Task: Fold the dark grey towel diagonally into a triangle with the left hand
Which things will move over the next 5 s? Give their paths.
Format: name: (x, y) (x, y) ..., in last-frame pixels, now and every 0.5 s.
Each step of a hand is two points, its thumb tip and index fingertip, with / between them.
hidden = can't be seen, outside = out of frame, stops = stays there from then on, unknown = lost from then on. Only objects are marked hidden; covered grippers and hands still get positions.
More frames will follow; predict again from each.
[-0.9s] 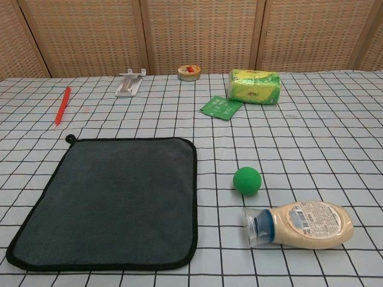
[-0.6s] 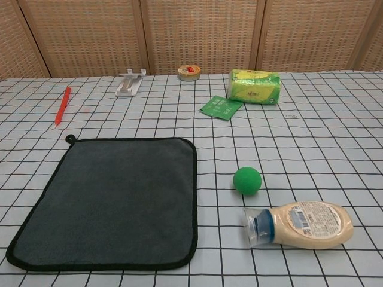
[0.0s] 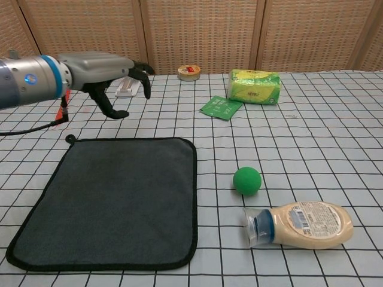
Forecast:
dark grey and yellow towel: (114, 206) (114, 206) (114, 206) (114, 206) (113, 205) (111, 206) (105, 211) (98, 215) (93, 217) (88, 218) (85, 218)
five-fingered robot hand: (127, 114)/(148, 97) (168, 139)/(183, 129) (184, 149)/(194, 143) (183, 147)/(191, 141) (178, 142)/(183, 137) (158, 147)/(163, 140) (108, 176)/(115, 169) (81, 212)/(89, 203) (58, 228)/(67, 220) (36, 242)/(47, 234) (23, 246)/(34, 239)

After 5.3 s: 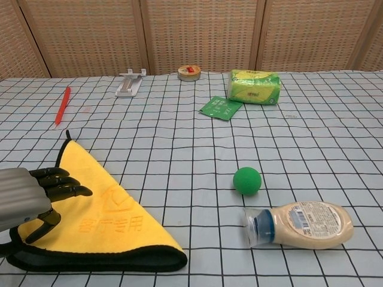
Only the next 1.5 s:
five-fingered robot hand: (17, 249)/(28, 241) (4, 254)/(16, 246) (1, 242)/(67, 215) (0, 175)/(62, 148)

